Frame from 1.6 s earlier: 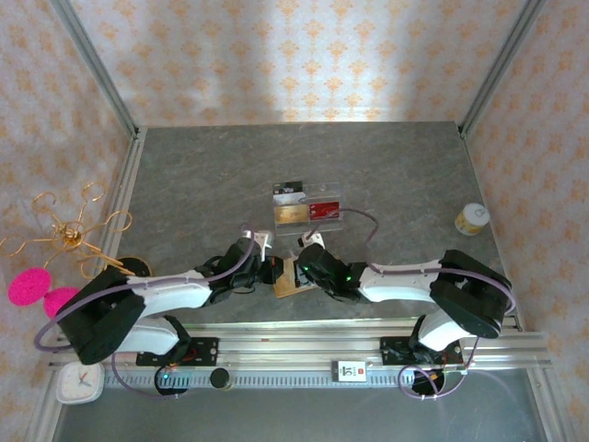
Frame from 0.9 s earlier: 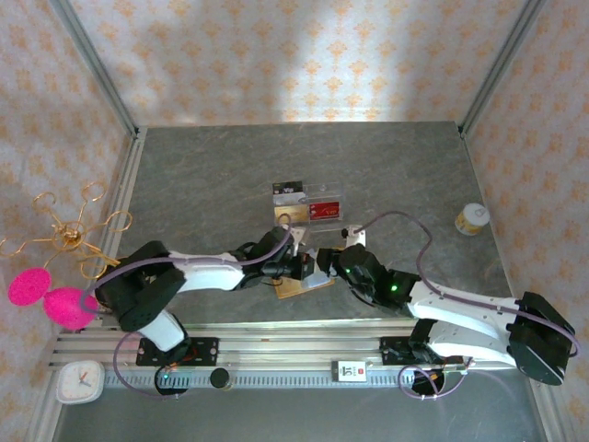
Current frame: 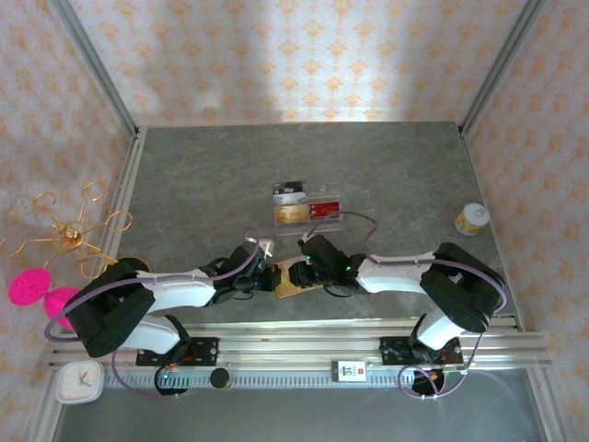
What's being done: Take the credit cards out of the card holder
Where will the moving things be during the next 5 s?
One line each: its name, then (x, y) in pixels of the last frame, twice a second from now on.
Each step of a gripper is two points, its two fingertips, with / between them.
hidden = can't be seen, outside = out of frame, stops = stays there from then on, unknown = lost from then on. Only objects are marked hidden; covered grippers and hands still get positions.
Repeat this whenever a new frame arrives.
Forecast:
gold credit card: (287, 277) (287, 277) (288, 277) (289, 276) (290, 276) (293, 275) (298, 275) (298, 275) (299, 275) (304, 274) (306, 274)
robot's left gripper: (281, 275)/(281, 275) (281, 273)/(281, 273) (281, 273)/(281, 273) (280, 271)/(280, 271) (282, 274)/(282, 274) (283, 273)/(283, 273) (281, 274)/(281, 274) (294, 273)/(294, 273) (293, 273)/(294, 273) (291, 273)/(291, 273) (297, 267)/(298, 267)
robot's right gripper: (292, 274)/(299, 273) (292, 269)/(299, 268) (293, 274)/(298, 273) (300, 269)/(306, 268) (297, 275)/(302, 275) (300, 275)/(300, 275) (309, 275)/(309, 275) (308, 276)/(308, 276) (308, 276)/(308, 276) (316, 274)/(316, 274) (318, 275)/(318, 275)

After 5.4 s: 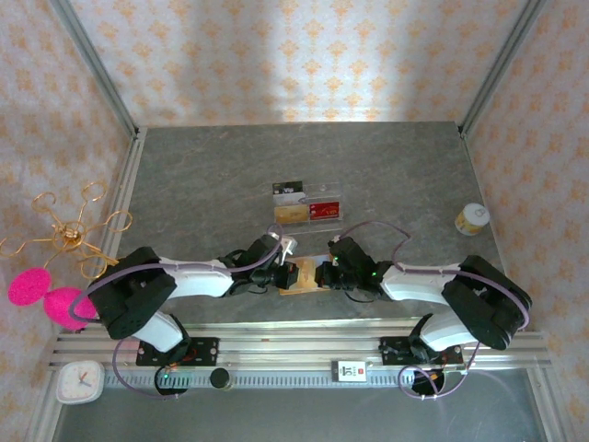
gold credit card: (306, 274) (308, 271) (314, 246) (320, 214) (338, 187) (342, 198) (346, 208) (305, 196) (281, 192) (281, 200) (281, 207)
robot's left gripper: (298, 273)/(298, 273) (299, 274)/(299, 274) (298, 272)/(298, 272) (281, 243)/(288, 245) (255, 242)/(264, 243) (255, 246)/(263, 247) (255, 247)/(263, 247) (252, 246)/(263, 246) (248, 236)/(260, 236) (242, 223)/(254, 222) (242, 224)/(254, 223)
robot's right gripper: (317, 276)/(317, 276) (310, 273)/(314, 274) (320, 261)/(320, 261) (321, 214)/(321, 214) (350, 191)/(350, 191) (357, 216)/(357, 216) (342, 222)/(342, 222) (319, 205)/(319, 205) (276, 187)/(276, 187) (289, 208)/(289, 208) (288, 206)/(288, 206)

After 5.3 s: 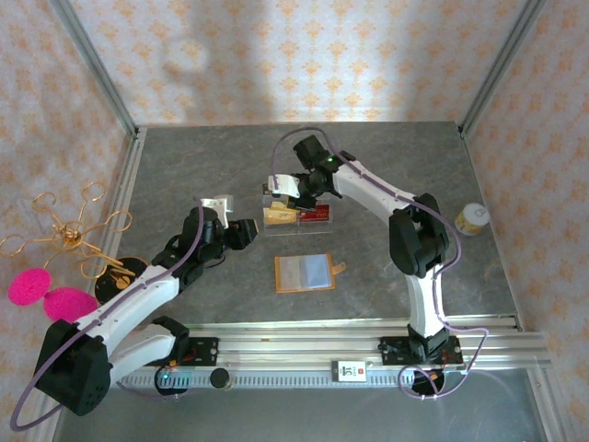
robot's left gripper: (242, 224)/(254, 223) (243, 223)/(254, 222) (243, 224)/(254, 223) (243, 226)/(254, 225) (240, 241)/(250, 240) (242, 245)/(251, 244) (267, 265)/(267, 265) (288, 273)/(288, 273) (307, 263)/(308, 263) (271, 273)/(272, 273) (270, 276)/(270, 276)
robot's right gripper: (288, 205)/(288, 205) (284, 210)/(284, 210) (283, 212)/(283, 207) (270, 203)/(274, 194) (281, 258)/(291, 253) (284, 276)/(293, 271) (288, 269)/(288, 269) (291, 259)/(303, 257) (313, 251)/(322, 251) (280, 270)/(285, 269) (285, 274)/(289, 273)

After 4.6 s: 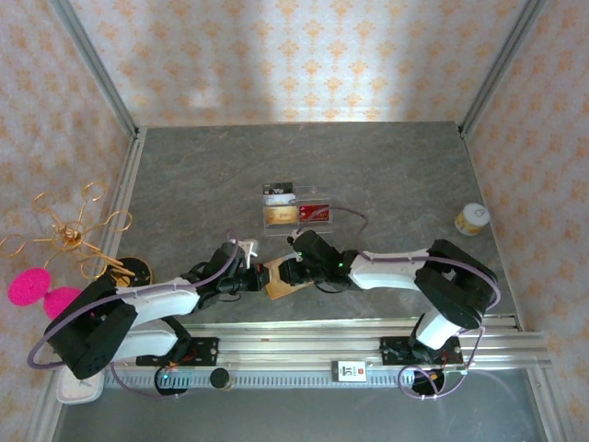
gold credit card: (278, 278) (279, 277) (280, 277) (280, 277) (279, 277) (279, 277) (280, 277) (281, 276) (285, 276) (290, 275) (291, 274)
robot's left gripper: (270, 274)/(270, 274) (270, 275)/(270, 275) (271, 273)/(271, 273) (272, 273)/(272, 273) (272, 273)/(272, 273) (272, 272)/(272, 272) (270, 272)/(270, 272) (269, 270)/(269, 270) (268, 274)/(268, 274) (267, 274)/(267, 274) (282, 268)/(283, 268)
robot's right gripper: (281, 271)/(286, 270) (285, 274)/(289, 273) (292, 273)/(292, 273) (292, 275)/(295, 275) (290, 277)/(292, 277) (289, 278)/(289, 278) (300, 277)/(300, 277) (289, 271)/(293, 271) (291, 275)/(291, 275) (302, 272)/(302, 272) (299, 267)/(307, 268)

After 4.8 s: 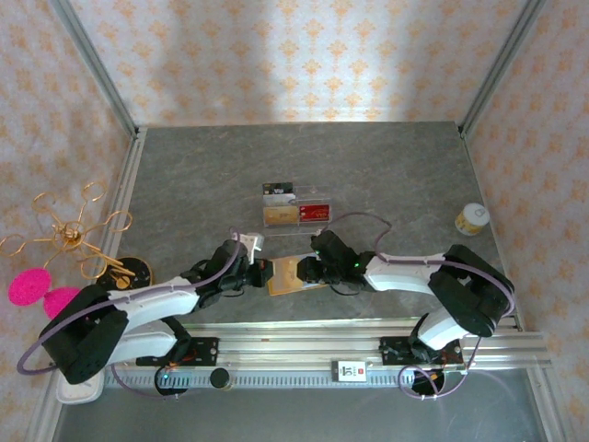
gold credit card: (291, 274) (291, 273) (304, 262) (294, 224) (280, 208) stops
robot's left gripper: (274, 266)/(274, 266) (282, 272)/(282, 272) (285, 272)/(285, 272) (279, 251)/(287, 252) (249, 237)/(273, 238) (233, 233)/(260, 231) (231, 233)/(259, 231) (231, 233)/(260, 231) (211, 195)/(243, 188) (161, 202)/(194, 193) (164, 204)/(196, 197)
robot's right gripper: (300, 271)/(307, 271) (297, 269)/(305, 269) (303, 263)/(303, 263) (303, 221)/(303, 221) (273, 203)/(273, 203) (277, 210)/(277, 210) (283, 207)/(283, 207) (280, 207)/(281, 196) (299, 178)/(321, 166) (361, 171)/(397, 181) (432, 190)/(463, 210)

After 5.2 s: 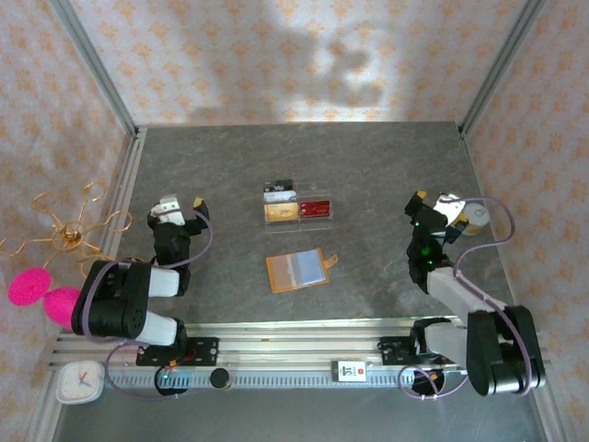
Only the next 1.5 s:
robot's right gripper: (426, 195)/(457, 212) (408, 200)/(438, 212) stops

